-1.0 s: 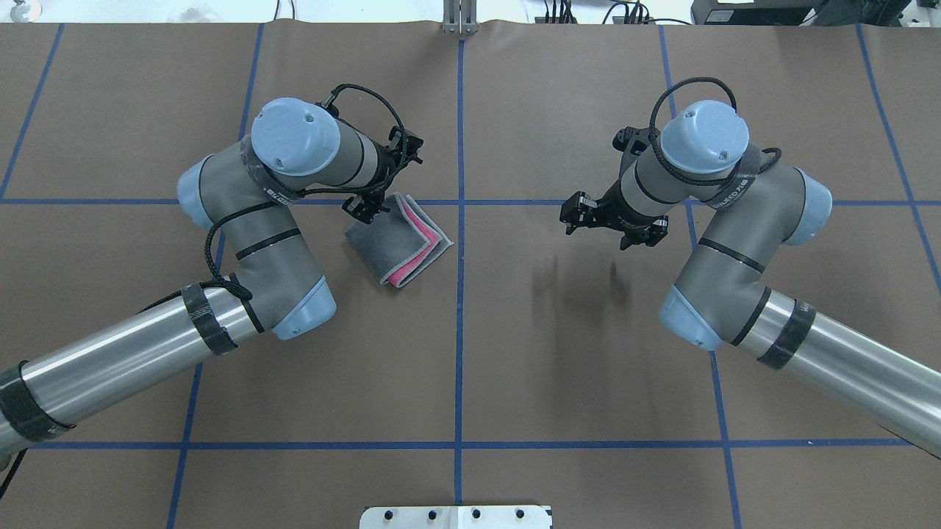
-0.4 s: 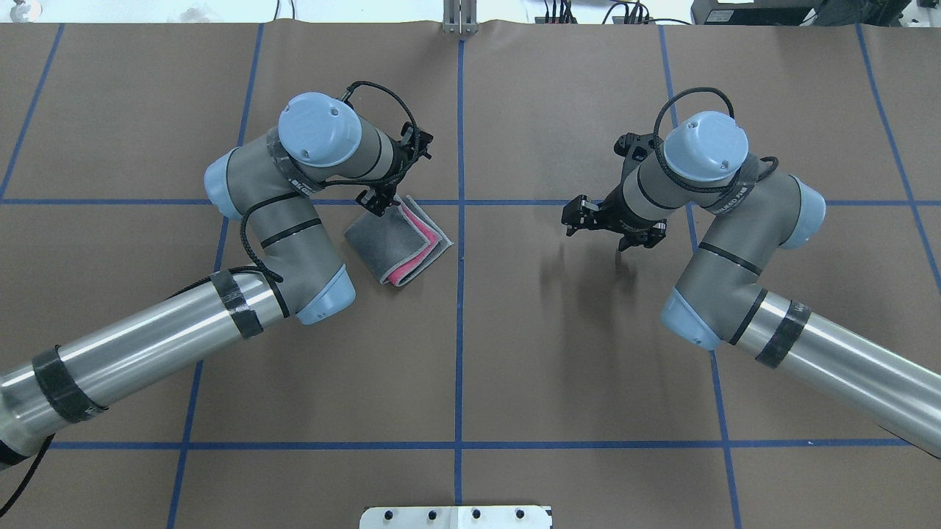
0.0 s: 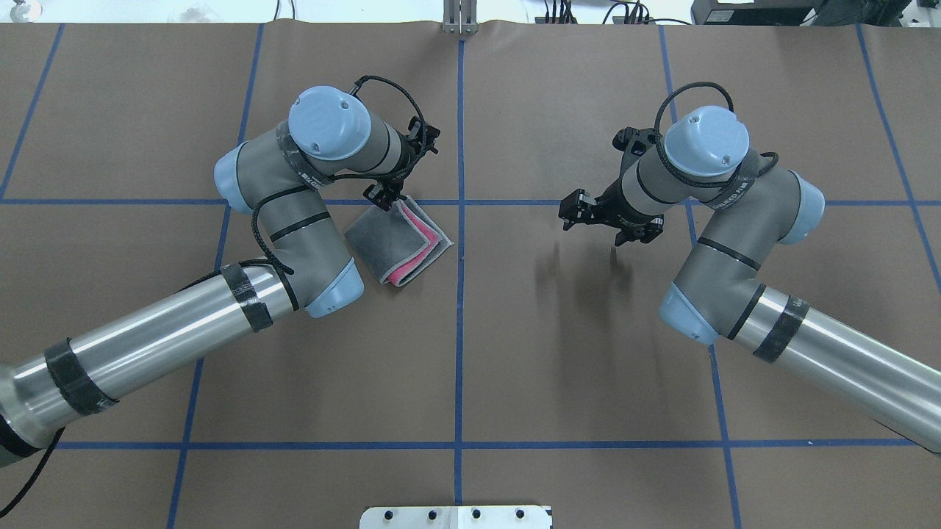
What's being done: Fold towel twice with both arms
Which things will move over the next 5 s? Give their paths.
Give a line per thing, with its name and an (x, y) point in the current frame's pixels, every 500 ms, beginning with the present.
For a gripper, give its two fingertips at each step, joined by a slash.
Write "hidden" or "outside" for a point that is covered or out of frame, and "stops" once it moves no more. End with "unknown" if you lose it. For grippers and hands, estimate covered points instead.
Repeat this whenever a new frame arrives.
robot's left gripper: (404, 195)/(432, 153) (401, 192)/(430, 150) (390, 176)/(421, 135) (311, 124)/(348, 86) (144, 89)/(194, 68) outside/(47, 128) outside outside outside outside outside
robot's right gripper: (567, 226)/(615, 241) (569, 202)/(616, 219) (596, 161)/(645, 181) (667, 135)/(722, 145) (791, 133)/(852, 130) (932, 156)/outside outside outside outside outside outside

